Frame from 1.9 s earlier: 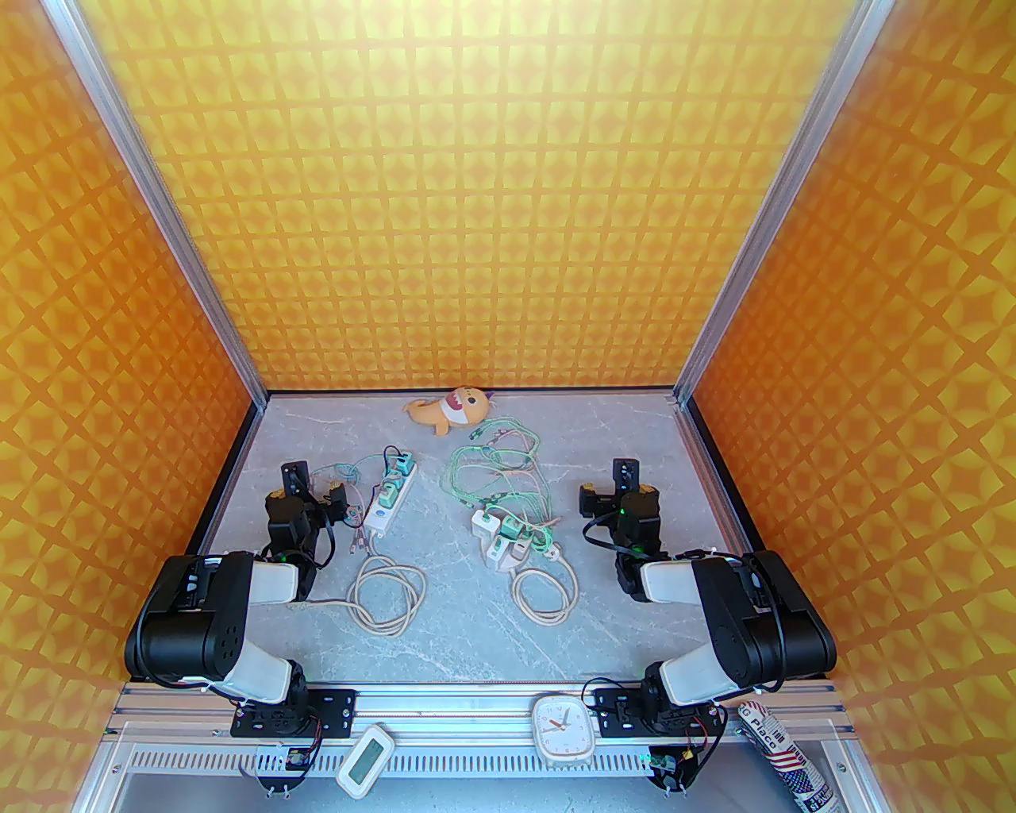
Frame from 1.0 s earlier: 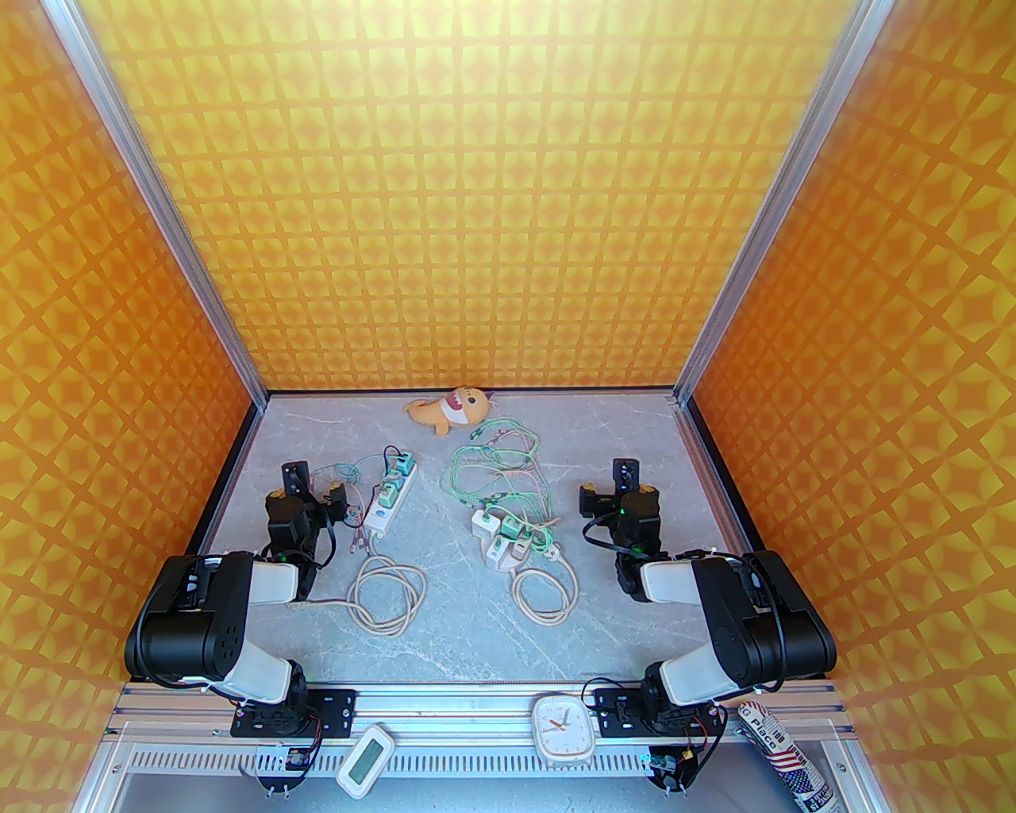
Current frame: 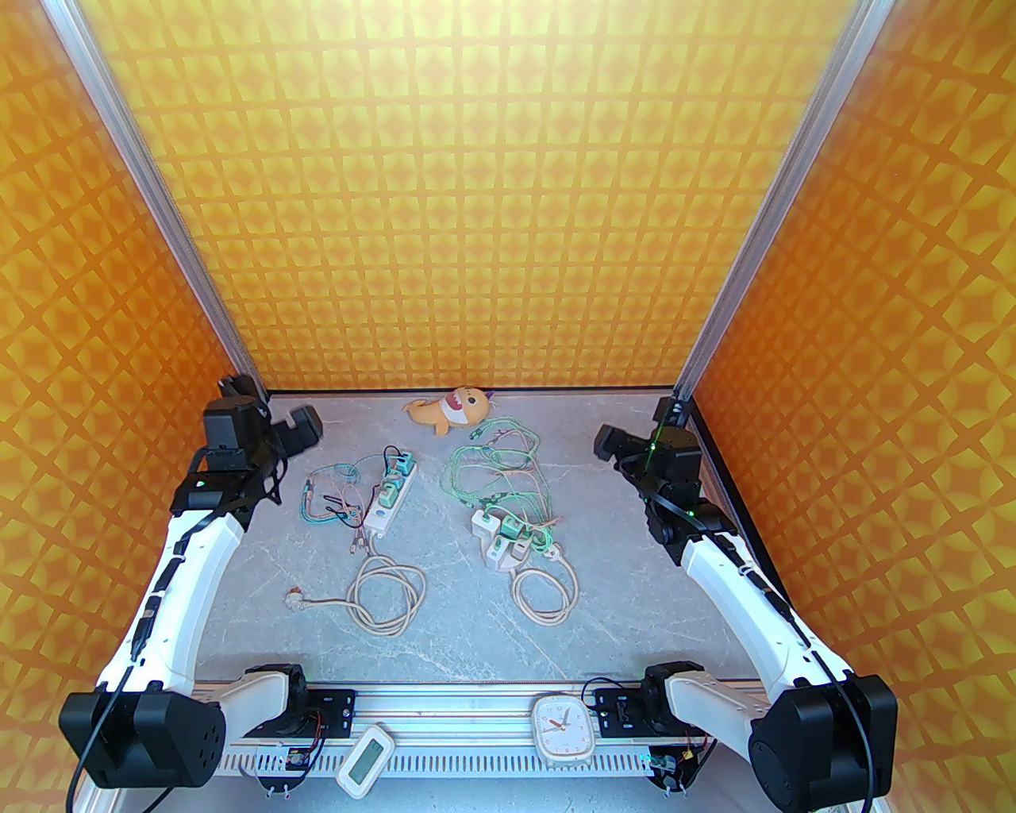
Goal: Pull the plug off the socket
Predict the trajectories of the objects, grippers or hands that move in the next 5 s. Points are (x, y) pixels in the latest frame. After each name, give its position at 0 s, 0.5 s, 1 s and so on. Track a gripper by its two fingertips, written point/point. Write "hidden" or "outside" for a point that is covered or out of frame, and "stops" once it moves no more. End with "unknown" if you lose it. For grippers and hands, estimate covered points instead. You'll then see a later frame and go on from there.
left gripper: (311, 410)/(319, 433) (373, 457)/(377, 482) (435, 504)/(436, 530) (483, 544)/(478, 571) (505, 548)/(498, 574) (512, 547)/(504, 571) stops
right gripper: (603, 427)/(597, 453) (589, 460)/(582, 486) (574, 492)/(568, 519) (565, 507)/(558, 534) (555, 513)/(548, 540) (546, 525)/(540, 549) (541, 525)/(535, 549) (533, 522)/(529, 545) stops

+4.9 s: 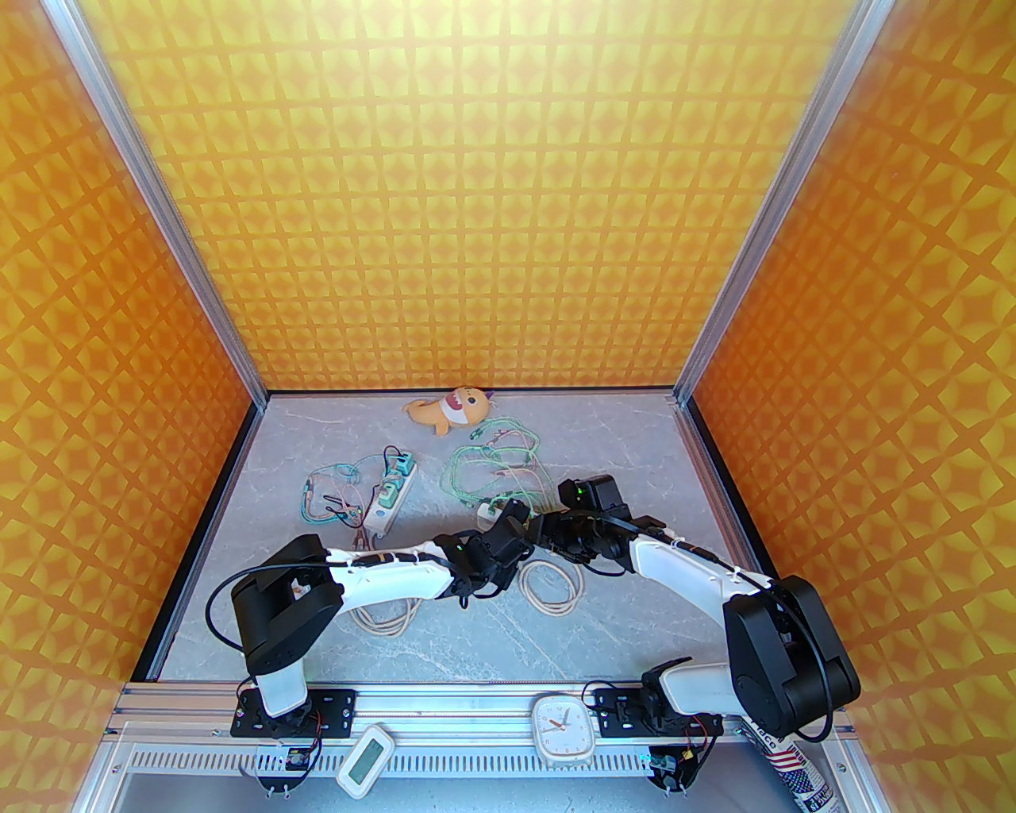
left gripper: (518, 543)/(505, 567) (513, 538)/(502, 562) (517, 542)/(505, 564) (514, 540)/(503, 563) (519, 541)/(507, 564) (520, 547)/(507, 570) (514, 555)/(501, 577) (515, 564)/(506, 587) (530, 576)/(528, 600) (534, 580)/(532, 605) (520, 568)/(509, 593)
right gripper: (532, 518)/(527, 540) (530, 516)/(525, 538) (529, 516)/(524, 538) (527, 516)/(523, 538) (525, 516)/(522, 538) (532, 513)/(529, 537) (544, 509)/(540, 536) (555, 508)/(550, 536) (566, 511)/(561, 540) (569, 513)/(562, 541) (557, 514)/(551, 542)

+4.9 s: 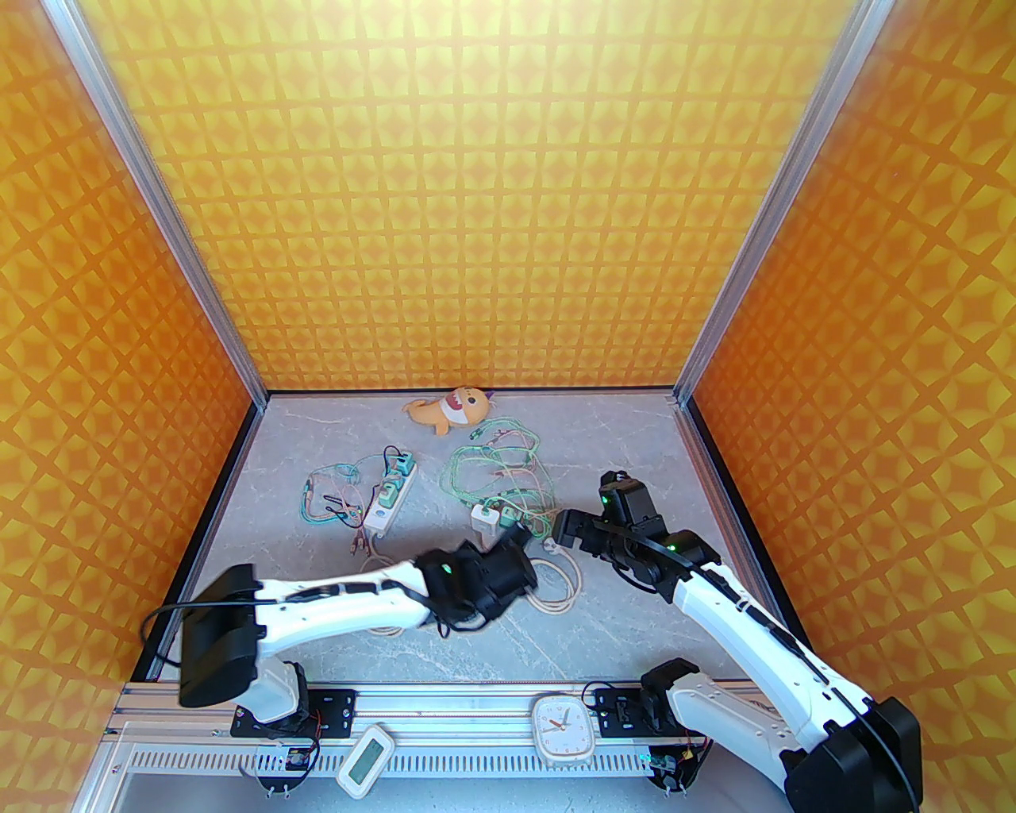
left gripper: (525, 573)/(514, 599) (496, 545)/(488, 573) (475, 522)/(469, 552) (484, 521)/(478, 551) (494, 519)/(488, 548) stops
right gripper: (560, 513)/(554, 541) (542, 519)/(537, 546) (532, 528)/(529, 554) (556, 551)/(554, 580) (541, 536)/(539, 564) (527, 521)/(524, 548) (522, 517)/(519, 543) stops

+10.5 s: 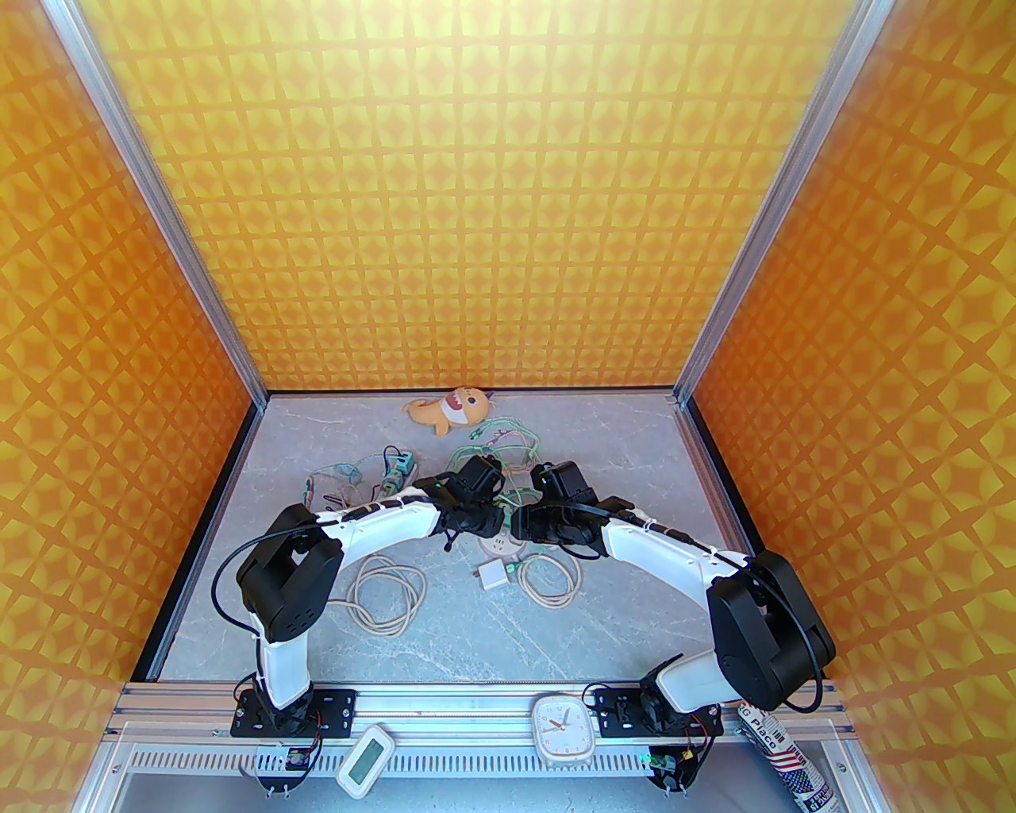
left gripper: (503, 511)/(495, 535) (505, 517)/(494, 540) (502, 503)/(494, 530) (494, 514)/(484, 540) (485, 527)/(474, 552) (477, 541)/(464, 564) (519, 543)/(520, 568) (537, 584)/(540, 611) (546, 609)/(549, 640) (540, 591)/(543, 625) (492, 544)/(487, 574)
right gripper: (514, 511)/(513, 537) (514, 511)/(513, 537) (514, 511)/(513, 537) (517, 512)/(515, 538) (519, 512)/(518, 540) (522, 513)/(521, 541) (542, 504)/(538, 533) (547, 509)/(543, 538) (551, 515)/(546, 544) (550, 518)/(546, 547) (536, 522)/(531, 549)

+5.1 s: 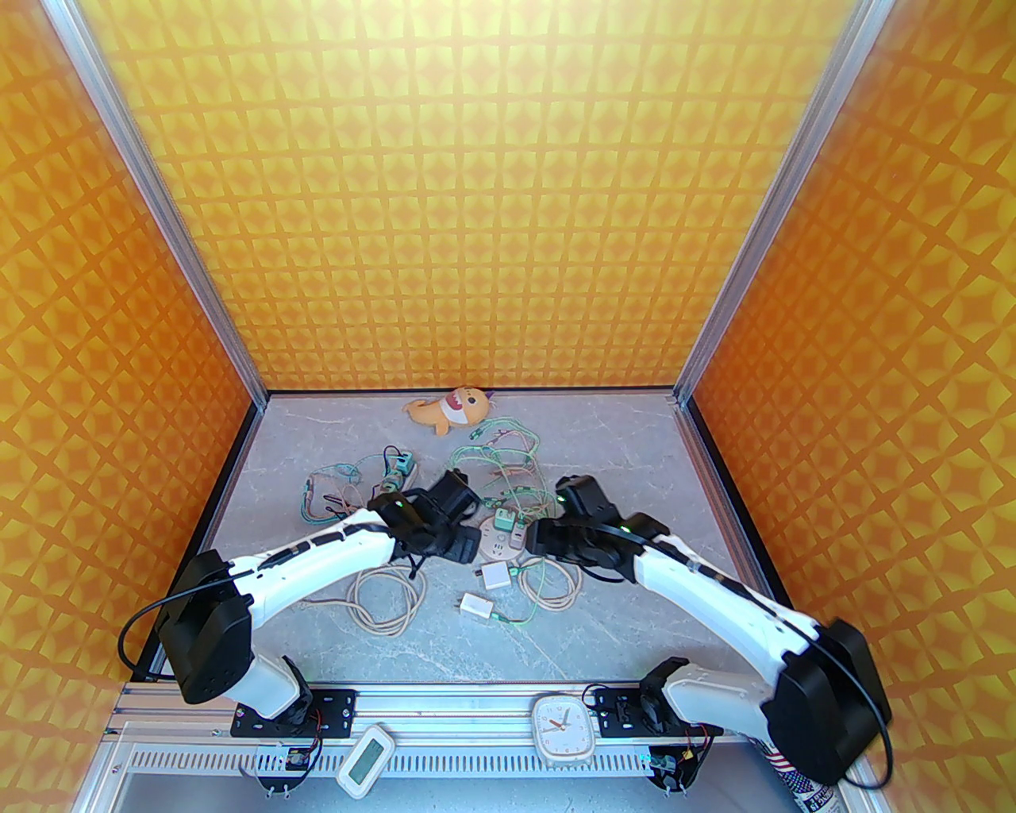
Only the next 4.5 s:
left gripper: (479, 532)/(472, 561) (475, 514)/(472, 541) (472, 497)/(473, 521) (482, 499)/(485, 522) (492, 500)/(495, 522) (498, 501)/(501, 523) stops
right gripper: (532, 522)/(527, 549) (520, 518)/(517, 543) (508, 514)/(506, 537) stops

